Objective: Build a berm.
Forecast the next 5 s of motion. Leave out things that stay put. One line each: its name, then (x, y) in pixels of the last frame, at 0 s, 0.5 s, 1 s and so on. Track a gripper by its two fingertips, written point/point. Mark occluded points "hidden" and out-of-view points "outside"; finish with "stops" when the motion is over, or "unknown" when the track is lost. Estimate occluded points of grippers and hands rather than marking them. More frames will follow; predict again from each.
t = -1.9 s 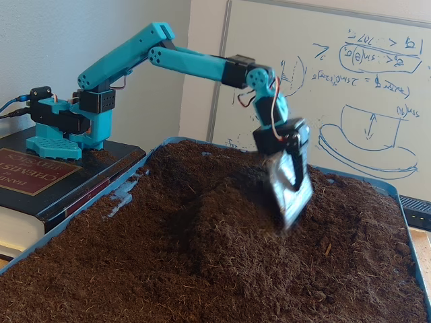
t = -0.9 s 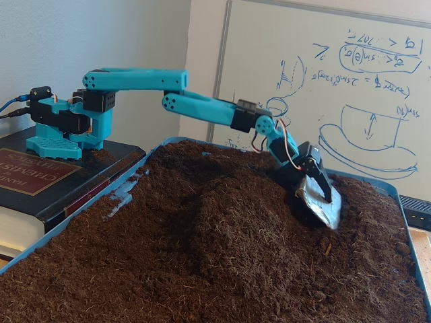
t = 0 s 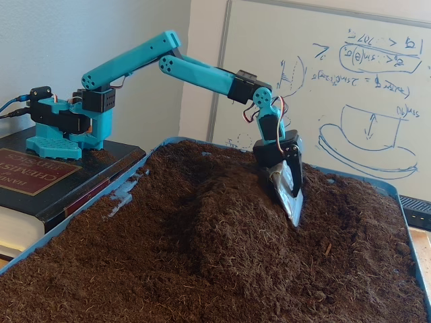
metal scoop blade: (287, 192) (274, 187) (298, 168) (311, 187) (303, 189) (286, 181) (281, 178) (290, 174) (300, 170) (304, 179) (287, 237)
black robot gripper: (295, 197)/(288, 198) (281, 196)/(275, 196) (305, 169)/(298, 171) (318, 187)/(312, 190) (311, 192)/(305, 194) (294, 185)/(288, 186) (289, 183)/(282, 184) (300, 179)/(293, 181) (311, 176)/(303, 177) (317, 184)/(308, 186) (300, 242)/(292, 242)

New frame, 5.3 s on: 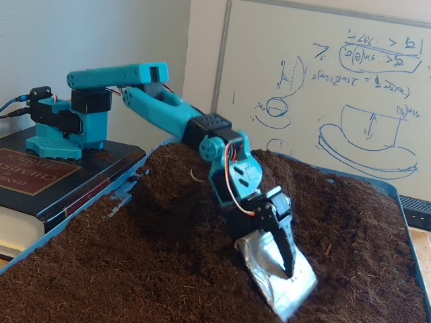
metal scoop blade: (277, 272) (259, 257) (245, 238) (221, 167) (187, 143) (169, 168) (165, 189) (186, 187) (195, 165) (182, 152) (163, 154)
black robot gripper: (290, 277)/(282, 276) (269, 263)/(262, 261) (253, 243)/(247, 241) (227, 176)/(221, 174) (192, 152)/(186, 149) (176, 174)/(168, 172) (176, 194)/(166, 193) (199, 194)/(187, 193) (207, 177)/(197, 176) (191, 157)/(184, 158) (171, 157)/(165, 158)

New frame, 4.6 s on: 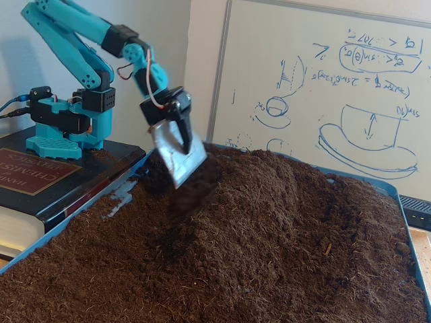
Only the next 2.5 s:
metal scoop blade: (178, 150) (159, 155) (144, 159) stops
black robot gripper: (187, 153)/(180, 155) (167, 158)/(161, 159) (152, 162)/(146, 163) stops

